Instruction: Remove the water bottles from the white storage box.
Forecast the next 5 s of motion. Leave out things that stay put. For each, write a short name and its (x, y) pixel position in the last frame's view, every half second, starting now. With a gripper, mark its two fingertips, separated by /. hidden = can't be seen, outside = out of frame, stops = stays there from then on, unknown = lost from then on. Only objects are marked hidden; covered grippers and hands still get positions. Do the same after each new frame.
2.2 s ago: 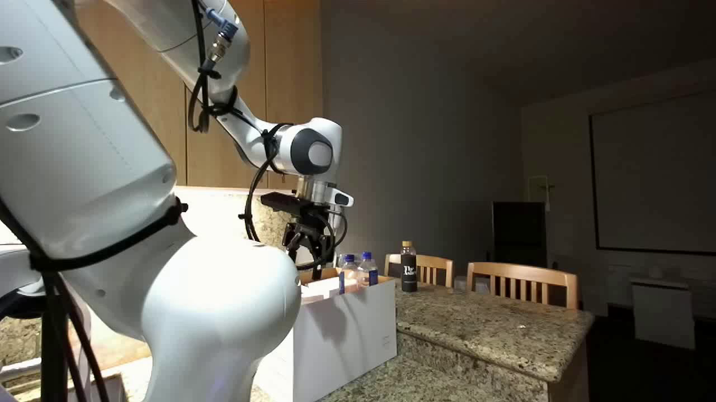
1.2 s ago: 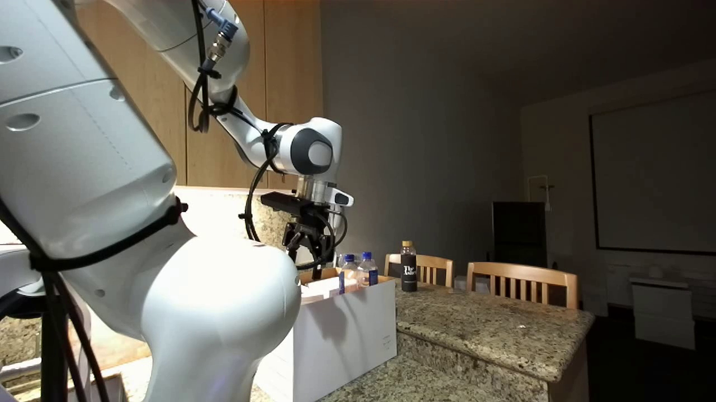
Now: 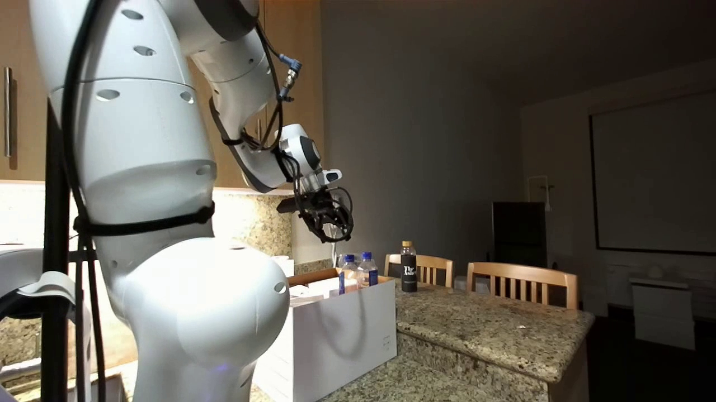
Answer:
gripper: (348, 239)/(327, 241) (349, 250)/(329, 251) (348, 261)/(333, 261) (347, 265)/(341, 265) (351, 262)/(341, 263) (355, 263)/(341, 264) (352, 265)/(347, 266) (349, 265)/(346, 265) (358, 260)/(346, 260) (361, 259)/(350, 259) (359, 260)/(352, 260)

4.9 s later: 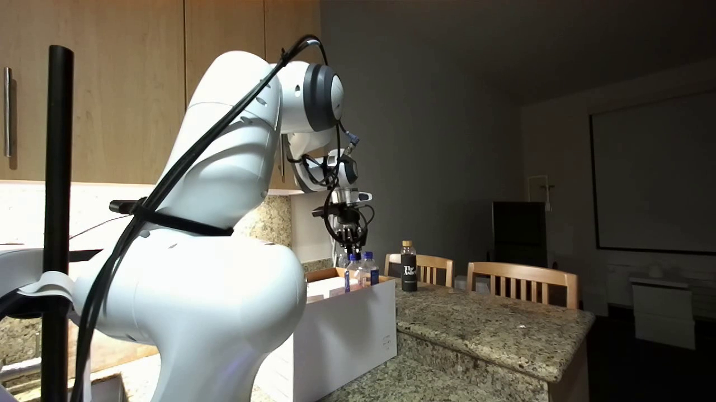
clear water bottle with blue cap: (354, 283) (353, 268) (365, 264) (380, 263) (395, 263) (404, 270) (410, 277) (410, 274) (421, 274) (435, 287) (439, 300)
gripper: (359, 260)/(353, 260) (359, 248)/(352, 248) (362, 208)/(356, 209) (385, 201)/(379, 202) (399, 229)/(393, 229) (406, 250)/(400, 249) (410, 248)/(403, 248) (412, 244)/(406, 244) (423, 247)/(416, 246) (438, 260)/(431, 259) (441, 274)/(435, 272)

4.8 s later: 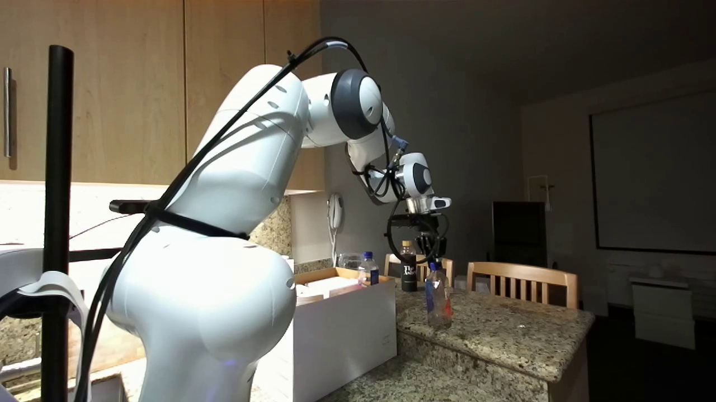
gripper: (440, 269)/(434, 268) (443, 275)/(433, 272) (444, 269)/(429, 265) (436, 251)/(422, 248) (400, 233)/(386, 232) (377, 243)/(362, 242) (369, 263)/(355, 263) (363, 260)/(358, 260) (366, 258)/(359, 259) stops

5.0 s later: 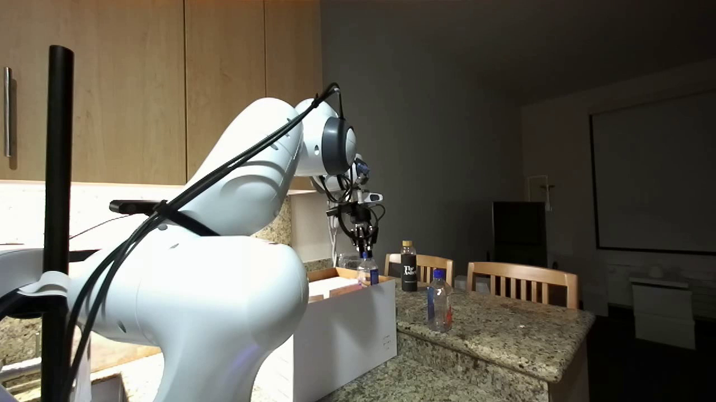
clear water bottle with blue cap: (368, 279) (375, 268) (409, 237) (440, 247) (470, 258) (469, 286) (468, 306) (462, 324) (439, 367) (426, 391) (426, 390)
gripper: (370, 257)/(364, 258) (381, 245)/(375, 246) (409, 212)/(404, 212) (448, 205)/(444, 205) (470, 226)/(466, 227) (470, 259)/(465, 258) (468, 276)/(463, 274) (469, 279)/(465, 276) (473, 270)/(462, 265) (474, 261)/(461, 255) (469, 257)/(456, 251)

